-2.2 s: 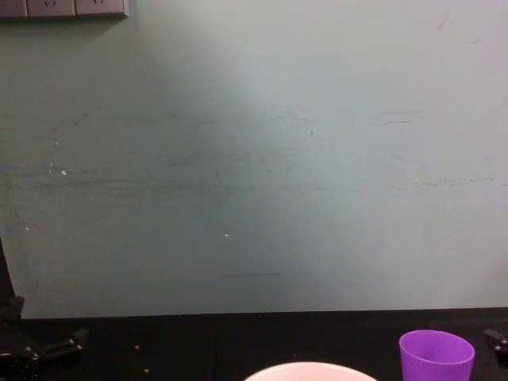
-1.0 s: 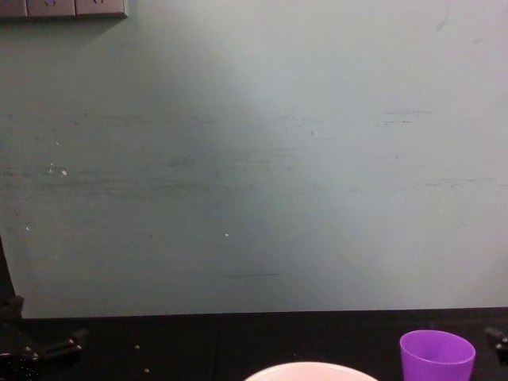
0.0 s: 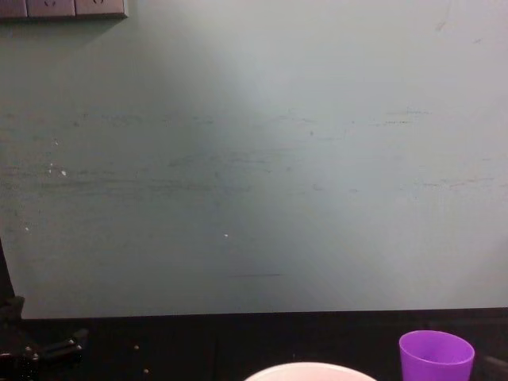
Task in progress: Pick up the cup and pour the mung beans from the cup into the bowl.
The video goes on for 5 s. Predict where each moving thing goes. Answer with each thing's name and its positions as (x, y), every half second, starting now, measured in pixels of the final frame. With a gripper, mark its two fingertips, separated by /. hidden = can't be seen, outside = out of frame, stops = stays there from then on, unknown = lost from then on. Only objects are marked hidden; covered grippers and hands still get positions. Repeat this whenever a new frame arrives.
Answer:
purple plastic cup: (436, 375) (436, 375) (436, 375) (436, 375) (442, 358) (450, 337) (464, 291) (478, 245) (486, 218) stops
robot's right gripper: outside/(486, 364) (405, 377)/(456, 349) (393, 368)/(444, 341) (394, 368)/(444, 340) (399, 364)/(437, 343) (413, 316)/(451, 297) (445, 196)/(487, 184) stops

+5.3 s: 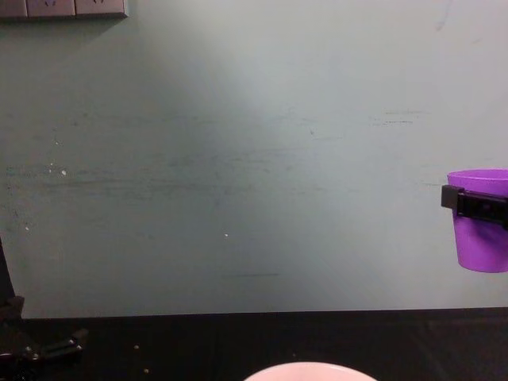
purple plastic cup: (485, 219) (485, 219) (485, 219) (485, 219) (485, 219) (485, 219) (485, 219) (485, 219) (485, 219) (485, 219) (475, 211)

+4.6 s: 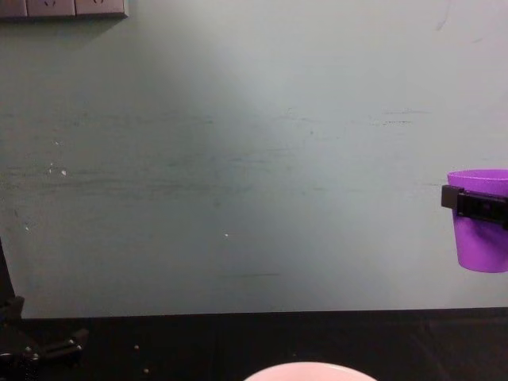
purple plastic cup: (485, 219) (473, 209) (460, 200) (436, 246) (418, 291) (402, 318) (400, 320) (397, 321) (393, 321) (385, 318) (380, 317)
mung beans: hidden hidden hidden hidden hidden (414, 333) (412, 329) (410, 327) (402, 328) (390, 330) (380, 335)
robot's right gripper: (446, 194)/(487, 182) (454, 170)/(494, 160) (427, 165)/(461, 156) (396, 238)/(426, 209) (379, 302)/(400, 250) (372, 347)/(384, 282) (373, 349)/(376, 279) (376, 354)/(371, 285) (372, 352)/(363, 286) (364, 349)/(352, 285) (362, 349)/(347, 288)

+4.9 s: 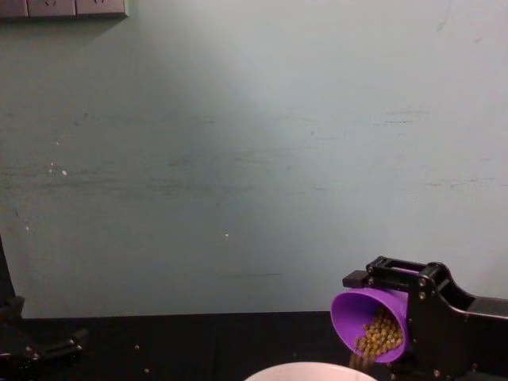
purple plastic cup: (380, 317) (377, 314) (378, 313) (394, 293) (410, 273) (425, 252) (452, 292) (479, 332) (491, 359) (479, 368) (467, 378)
mung beans: (382, 333) (372, 344) (372, 349) hidden hidden hidden hidden hidden hidden hidden hidden
robot's right gripper: (362, 349)/(348, 287) (359, 349)/(342, 291) (361, 349)/(341, 294) (357, 339)/(336, 287) (362, 323)/(343, 270) (400, 279)/(409, 214) (445, 291)/(475, 240) (466, 326)/(500, 295) (457, 350)/(490, 326) (435, 372)/(467, 346) (428, 379)/(460, 352)

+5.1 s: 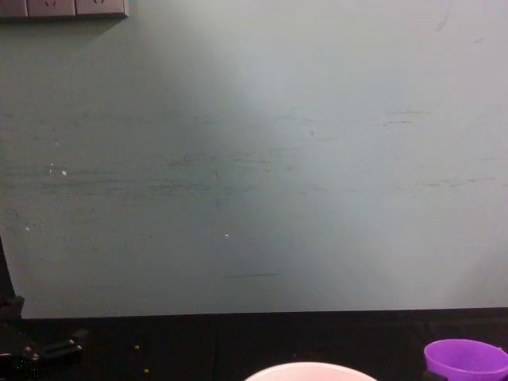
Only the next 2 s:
robot's right gripper: (428, 379)/(461, 352) (427, 374)/(470, 340) (472, 283)/outside outside outside

